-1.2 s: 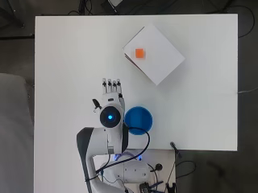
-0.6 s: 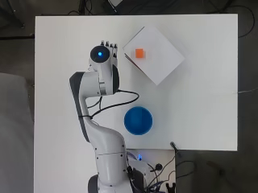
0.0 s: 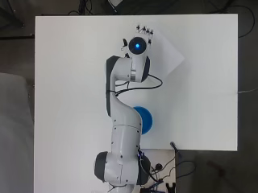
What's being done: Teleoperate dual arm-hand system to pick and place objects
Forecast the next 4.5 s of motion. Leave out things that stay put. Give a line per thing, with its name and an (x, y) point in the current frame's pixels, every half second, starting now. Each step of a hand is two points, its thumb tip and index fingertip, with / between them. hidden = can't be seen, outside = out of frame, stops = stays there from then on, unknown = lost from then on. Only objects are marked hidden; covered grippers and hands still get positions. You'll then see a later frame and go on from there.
orange cube: hidden hidden hidden hidden (137, 61) (136, 66) (141, 92) (142, 107) (140, 118) (137, 117)
five-fingered robot hand: (124, 39)/(138, 26) (131, 49)/(137, 39) (127, 52)/(136, 40) (124, 56)/(136, 41) (133, 62)/(140, 49) (130, 66)/(135, 57) (136, 91)/(142, 83) (136, 106)/(143, 97) (127, 112)/(140, 99) (123, 94)/(139, 80)

